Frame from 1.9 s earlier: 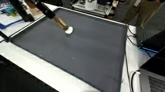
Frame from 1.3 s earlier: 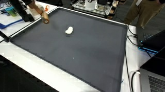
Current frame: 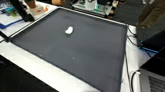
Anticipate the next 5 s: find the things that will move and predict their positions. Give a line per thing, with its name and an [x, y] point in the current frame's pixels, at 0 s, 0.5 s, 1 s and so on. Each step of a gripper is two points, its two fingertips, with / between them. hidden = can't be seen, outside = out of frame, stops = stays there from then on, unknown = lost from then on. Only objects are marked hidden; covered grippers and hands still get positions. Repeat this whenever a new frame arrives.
wooden roller with handle: [58, 1] [62, 1] [73, 2] [79, 4] [77, 9] [65, 20] [67, 20] [70, 21] [71, 23] [71, 25] [70, 26]
gripper: outside outside outside outside outside [63, 5]/[63, 9] [66, 5]/[65, 9] [67, 7]/[66, 10] [68, 7]/[66, 10] [67, 11]/[66, 15] [66, 13]/[64, 17]

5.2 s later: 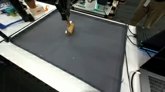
wooden roller with handle: [70, 27] [68, 27] [66, 27] [62, 24] [61, 19] [68, 17] [66, 17] [63, 13] [64, 15] [68, 21] [69, 25]
gripper: [66, 13]/[65, 17] [66, 14]/[65, 17] [64, 13]/[63, 17] [60, 14]/[58, 17] outside [62, 1]/[66, 2] outside/[64, 1] outside outside [63, 7]/[69, 8] [64, 12]/[69, 14]

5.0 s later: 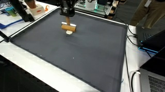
wooden roller with handle: [69, 25] [69, 26] [69, 26] [70, 25] [71, 24] [70, 21] [68, 13] [69, 18] [70, 23] [71, 24] [72, 25]
gripper: [64, 12]/[69, 14] [64, 14]/[70, 15] [64, 14]/[70, 15] [65, 13]/[70, 15] [65, 13]/[71, 14] [63, 10]/[68, 11] outside [63, 6]/[68, 9] [67, 11]/[71, 13] [69, 13]/[73, 16] [67, 13]/[72, 16]

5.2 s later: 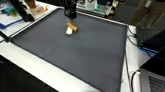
wooden roller with handle: [72, 25] [72, 25] [71, 27] [71, 27] [70, 29] [68, 29] [64, 18] [59, 7] [57, 0] [56, 1] hidden
gripper: [67, 13]/[72, 16] [68, 13]/[72, 16] [67, 14]/[71, 16] [67, 15]/[72, 17] [66, 16]/[70, 18] [65, 17]/[68, 19] [61, 17]/[65, 18] outside outside outside outside

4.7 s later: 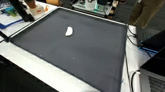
wooden roller with handle: [54, 1] hidden hidden hidden hidden hidden [69, 0] [68, 0] [69, 1] [68, 1] [66, 1]

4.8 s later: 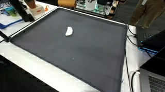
wooden roller with handle: [67, 1] [64, 0] [67, 0] [68, 1] [68, 1] [65, 1] [63, 0] [61, 0] [59, 1] [58, 1] [60, 4]

